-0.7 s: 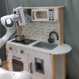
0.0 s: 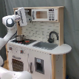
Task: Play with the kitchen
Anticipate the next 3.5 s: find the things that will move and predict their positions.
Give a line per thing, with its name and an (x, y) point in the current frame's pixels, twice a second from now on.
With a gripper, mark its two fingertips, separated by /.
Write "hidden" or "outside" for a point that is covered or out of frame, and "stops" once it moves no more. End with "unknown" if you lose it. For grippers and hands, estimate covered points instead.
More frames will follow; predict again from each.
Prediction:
gripper: (29, 12)/(30, 19) (31, 16)/(31, 16) (34, 15)/(34, 15) (35, 17)/(35, 17) (34, 18)/(34, 18) (35, 17)/(35, 17) (35, 18)/(35, 18) (36, 18)/(36, 18)

